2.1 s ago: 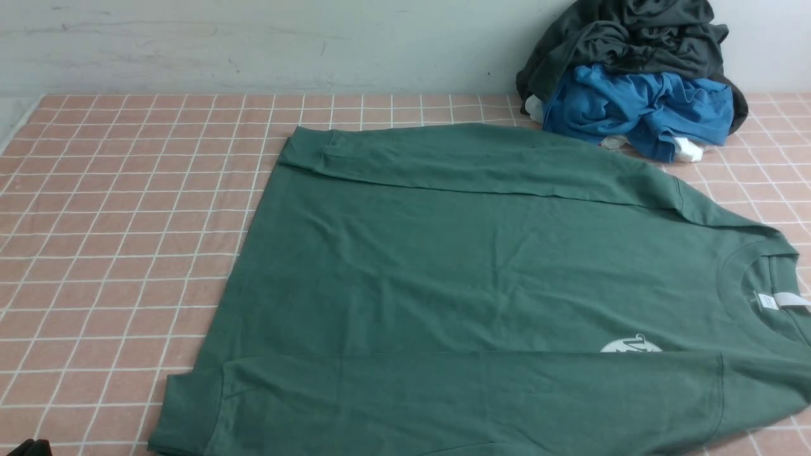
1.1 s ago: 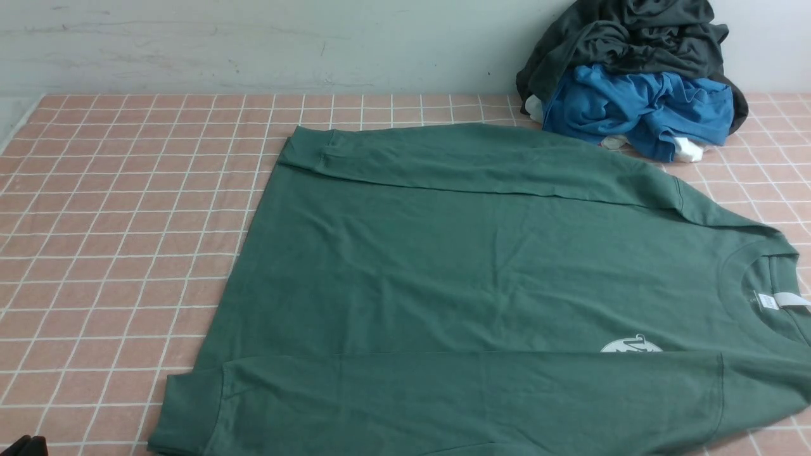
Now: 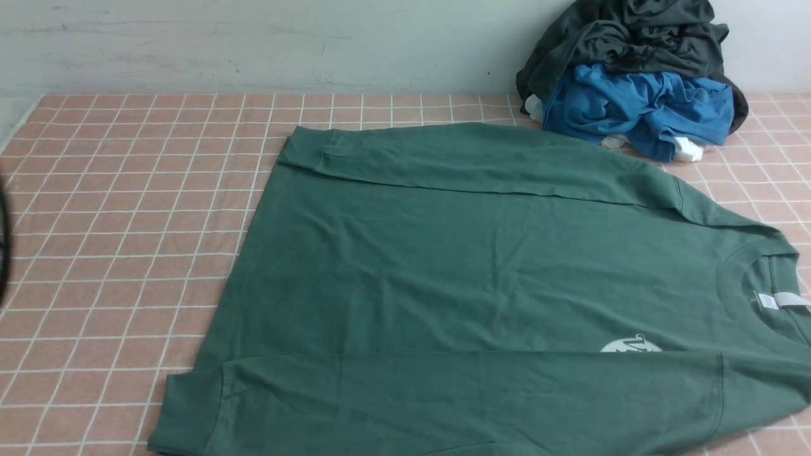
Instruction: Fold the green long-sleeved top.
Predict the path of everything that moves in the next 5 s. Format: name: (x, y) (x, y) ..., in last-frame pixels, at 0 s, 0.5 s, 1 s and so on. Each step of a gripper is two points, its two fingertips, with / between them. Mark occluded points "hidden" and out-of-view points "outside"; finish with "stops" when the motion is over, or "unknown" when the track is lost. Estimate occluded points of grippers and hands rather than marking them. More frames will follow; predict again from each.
robot's left gripper: outside (140, 377)/(170, 374) (168, 384)/(186, 381) (170, 308)/(170, 308) (198, 204)/(198, 204) (251, 138)/(277, 138) (283, 146)/(307, 147) (294, 160)/(305, 162) (299, 122)/(299, 122) (289, 152)/(317, 154) (301, 153)/(303, 153)
robot's right gripper: outside (672, 381)/(672, 381) (654, 380)/(654, 380) (653, 375)/(653, 375) (653, 371)/(653, 371) (652, 366)/(652, 366) (650, 359)/(650, 359) (643, 360)/(643, 360) stops

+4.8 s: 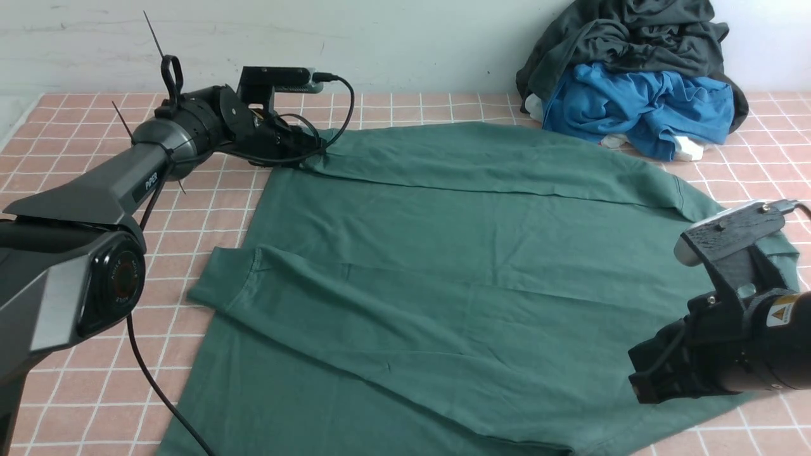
green long-sleeved top: (474, 301) (471, 306) (468, 310) (466, 312) (466, 313) (466, 313) (467, 312) (470, 310) (474, 305) (476, 291) (468, 262)
robot's left gripper: (295, 153)/(309, 154) (300, 131)/(302, 132) (269, 202)/(272, 202) (210, 306)/(217, 308) (141, 335)/(174, 360) (184, 443)/outside (191, 454)/(191, 455) (191, 420)/(191, 420) (196, 404)/(196, 404) (181, 399)/(181, 399) (148, 286)/(148, 286)
robot's right gripper: (642, 360)/(642, 360) (642, 360)/(642, 360) (643, 370)/(643, 370) (646, 370)/(646, 370) (640, 381)/(640, 381) (627, 401)/(627, 401) (628, 408)/(628, 408) (667, 320)/(667, 320) (691, 415)/(701, 372) (699, 422)/(702, 403) (725, 321)/(726, 318)

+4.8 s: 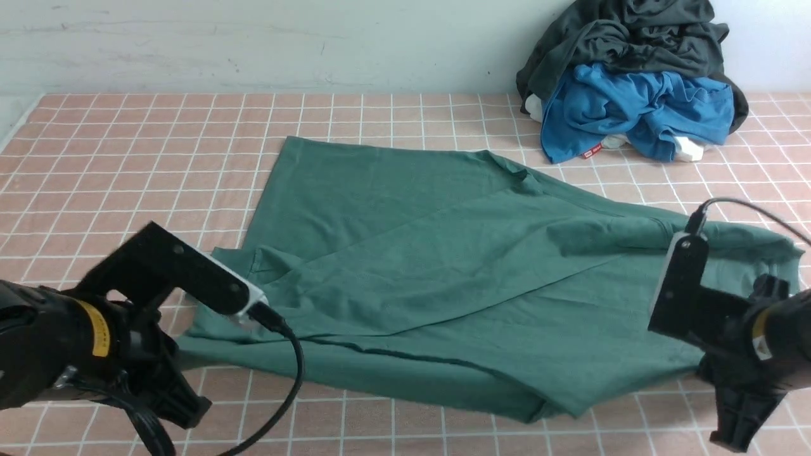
green long-sleeved top: (476, 281) (456, 233) (470, 232) (470, 229) (470, 229) (470, 228) (470, 228) (470, 228) (471, 225) (472, 222) (474, 219)
robot's left gripper: (164, 361)/(164, 361) (203, 125)/(203, 125) (255, 143)/(259, 144) (276, 124)/(305, 132) (282, 109)/(289, 111) (231, 164)/(262, 169) (254, 155)/(254, 155) (236, 162)/(256, 165) (245, 179)/(248, 179) (250, 117)/(251, 117) (248, 137)/(268, 139)
robot's right gripper: (713, 378)/(714, 375) (695, 227)/(697, 225) (648, 198)/(667, 185) (560, 208)/(566, 204) (503, 164)/(504, 164) (498, 155)/(515, 148) (496, 174)/(515, 167) (493, 174)/(518, 164) (490, 174)/(497, 170) (500, 150)/(501, 149) (500, 143)/(520, 136)

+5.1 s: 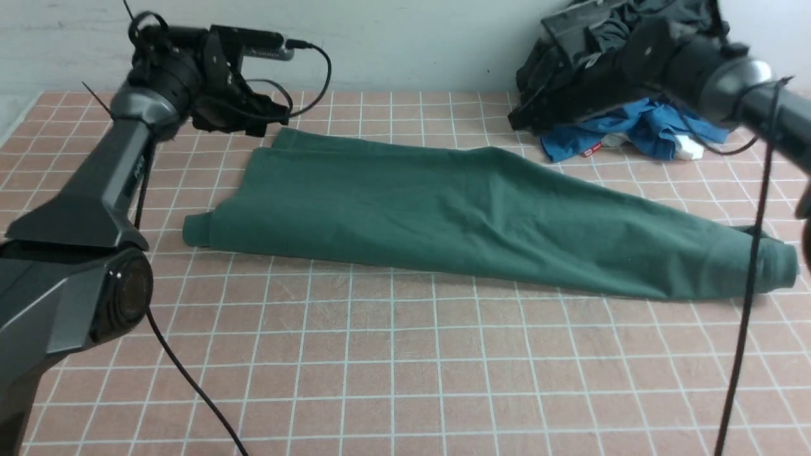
green long-sleeved top: (474, 218) (474, 218) (472, 218) (471, 219) (500, 207) (474, 195) (436, 212) (428, 216) stops
robot's left gripper: (233, 123)/(261, 127) outside outside outside outside (42, 268)/(42, 268) (44, 268)/(44, 268) (44, 268)/(44, 268) (52, 261)/(52, 261) (113, 269)/(113, 269) (154, 228)/(154, 228)
robot's right gripper: (514, 120)/(538, 111) (798, 56)/outside (785, 230)/outside (719, 276)/(766, 281) (802, 192)/(805, 191) (576, 70)/(578, 71) (333, 181)/(352, 178) (368, 120)/(390, 110) (322, 215)/(322, 215) (403, 92)/(404, 91) (404, 214)/(404, 214)

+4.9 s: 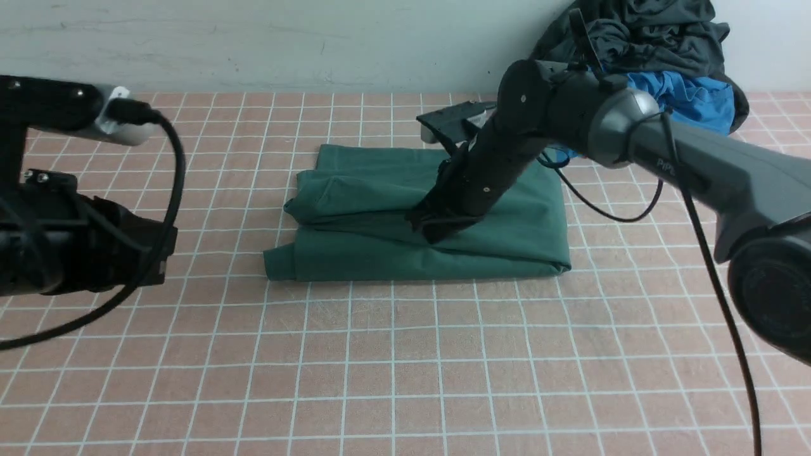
robot's left gripper: (167, 238)/(167, 238) (104, 308)/(104, 308) (52, 269)/(52, 269) (245, 162)/(245, 162) (365, 166)/(365, 166) (342, 179)/(342, 179) (343, 147)/(343, 147) (273, 133)/(273, 133) (92, 151)/(92, 151) (12, 370)/(12, 370) (6, 373)/(6, 373)
robot's right gripper: (428, 236)/(429, 236) (337, 212)/(338, 212) (375, 76)/(376, 76) (579, 52)/(579, 51) (527, 184)/(527, 184) (494, 256)/(494, 256) (497, 230)/(497, 230) (582, 174)/(582, 174) outside outside outside

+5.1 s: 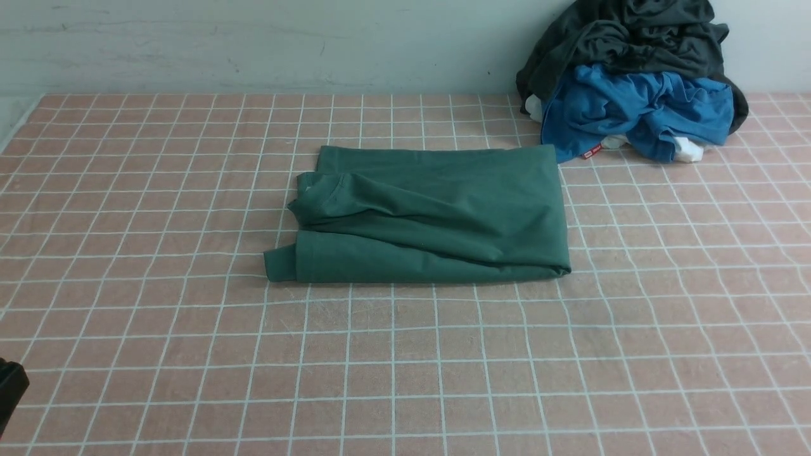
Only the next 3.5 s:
robot's left gripper: (6, 373)/(6, 373) (7, 373)/(7, 374) (7, 373)/(7, 374) (7, 373)/(7, 374) (2, 384)/(2, 384) outside outside outside

